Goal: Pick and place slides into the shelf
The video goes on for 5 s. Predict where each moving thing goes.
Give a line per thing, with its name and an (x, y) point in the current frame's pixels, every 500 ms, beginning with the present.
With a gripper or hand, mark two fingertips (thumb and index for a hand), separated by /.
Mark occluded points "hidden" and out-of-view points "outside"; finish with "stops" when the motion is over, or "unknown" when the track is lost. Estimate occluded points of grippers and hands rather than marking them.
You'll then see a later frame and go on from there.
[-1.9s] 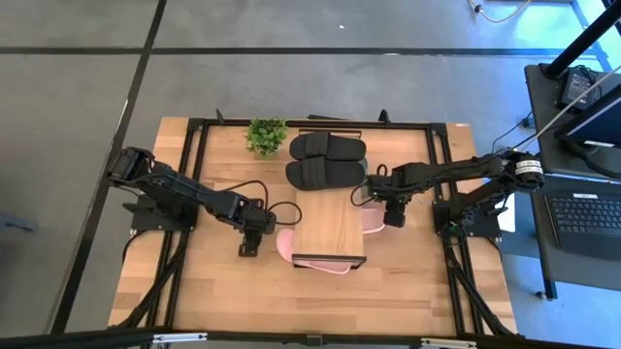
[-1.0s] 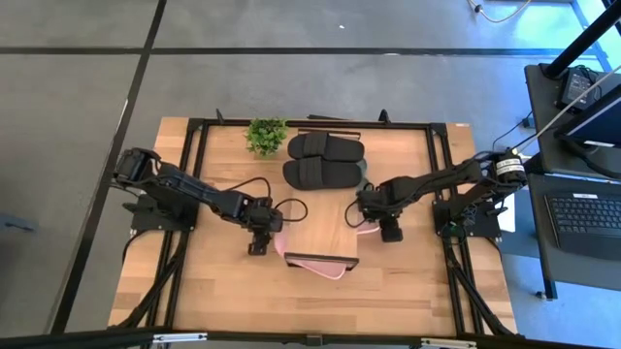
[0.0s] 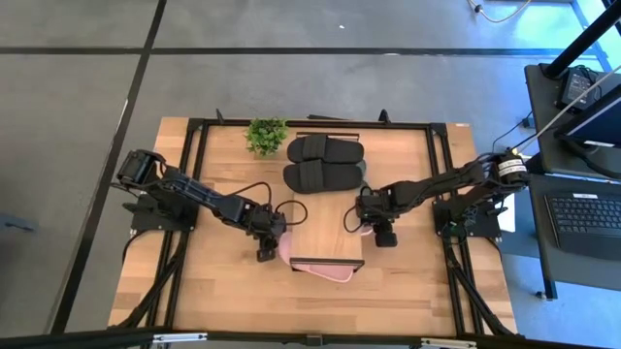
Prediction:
robot's left gripper: (278, 235)/(279, 246) (277, 237)/(278, 247) (277, 239)/(278, 249) (277, 239)/(278, 250) (277, 239)/(278, 250) (277, 239)/(278, 250) (274, 243)/(275, 254) (276, 247)/(276, 258) (275, 244)/(275, 255) (277, 239)/(277, 250) (277, 239)/(277, 250)
robot's right gripper: (375, 230)/(374, 222) (369, 226)/(370, 218) (369, 224)/(369, 217) (369, 224)/(369, 217) (369, 224)/(369, 217) (371, 225)/(371, 218) (389, 240)/(390, 233) (370, 255)/(372, 248) (381, 262)/(384, 255) (360, 303)/(362, 296) (339, 309)/(343, 302)

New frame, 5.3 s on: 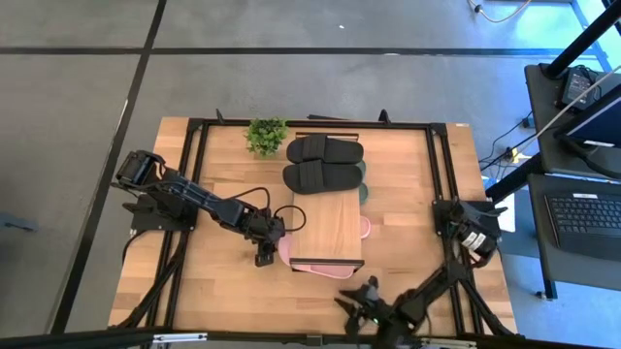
robot's right gripper: (336, 300)/(339, 293) (331, 283)/(336, 277) (336, 274)/(337, 273) (335, 269)/(336, 268) (335, 268)/(336, 268) (341, 282)/(342, 282) (374, 278)/(374, 278) (377, 262)/(378, 262) (363, 262)/(364, 261) (361, 260)/(362, 260) (379, 274)/(380, 273)

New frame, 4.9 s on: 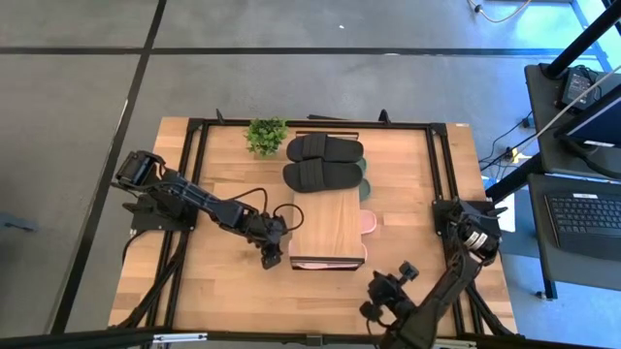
robot's left gripper: (280, 244)/(282, 254) (276, 246)/(278, 256) (275, 246)/(277, 255) (275, 246)/(277, 255) (275, 245)/(277, 255) (274, 245)/(277, 255) (268, 245)/(270, 255) (271, 228)/(272, 238) (274, 165)/(276, 177) (249, 144)/(253, 154) (237, 155)/(241, 164)
robot's right gripper: (374, 270)/(375, 270) (390, 256)/(391, 256) (394, 231)/(394, 231) (389, 217)/(390, 217) (379, 221)/(379, 221) (371, 224)/(371, 224) (372, 222)/(372, 222) (380, 205)/(381, 204) (370, 177)/(370, 177) (380, 164)/(381, 163) (390, 166)/(390, 165)

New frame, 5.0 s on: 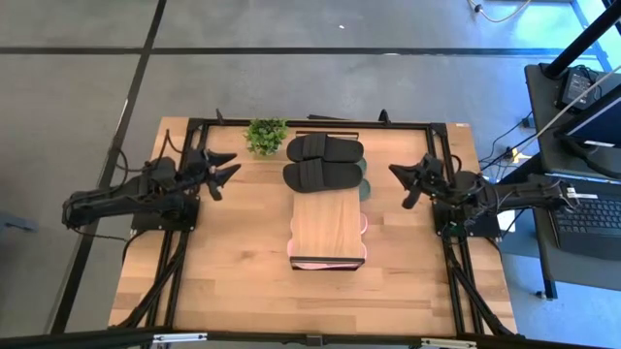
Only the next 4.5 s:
human hand: outside outside outside outside outside outside outside (585, 287)/(572, 281) (565, 256)/(546, 245) (565, 255)/(546, 244)

